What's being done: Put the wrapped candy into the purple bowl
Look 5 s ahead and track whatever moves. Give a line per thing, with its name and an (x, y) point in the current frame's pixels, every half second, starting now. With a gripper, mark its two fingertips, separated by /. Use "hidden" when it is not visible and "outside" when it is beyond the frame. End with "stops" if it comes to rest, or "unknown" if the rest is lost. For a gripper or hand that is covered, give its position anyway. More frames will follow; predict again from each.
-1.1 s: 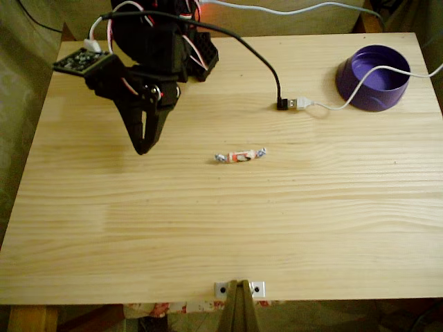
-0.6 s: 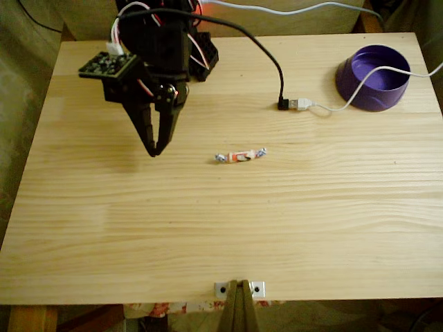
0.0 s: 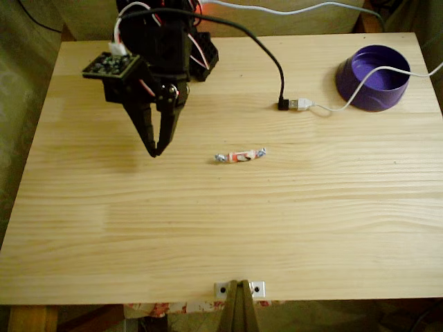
gripper: (166, 159)/(166, 159) (162, 157)/(162, 157) (186, 145)/(186, 145) (201, 146)/(201, 146) (219, 138)/(219, 138) (228, 134)/(228, 134) (233, 137)/(232, 157) (231, 158)/(228, 182) (237, 155)/(235, 180) (239, 158)/(236, 183) (234, 157)/(232, 172)

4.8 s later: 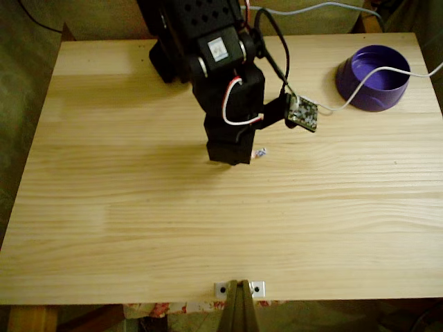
wrapped candy: (241, 156) (241, 159) (244, 158) (331, 98) (401, 32) (383, 57) (383, 68) (376, 77) stops
gripper: (233, 157)/(231, 175) (236, 159)/(235, 167) (233, 157)/(230, 165) (328, 106)/(323, 115) (391, 39)/(391, 48) (376, 60)/(377, 68) (382, 63)/(384, 73) (388, 68)/(388, 72) (392, 105)/(392, 105) (221, 167)/(220, 167) (153, 158)/(153, 158)

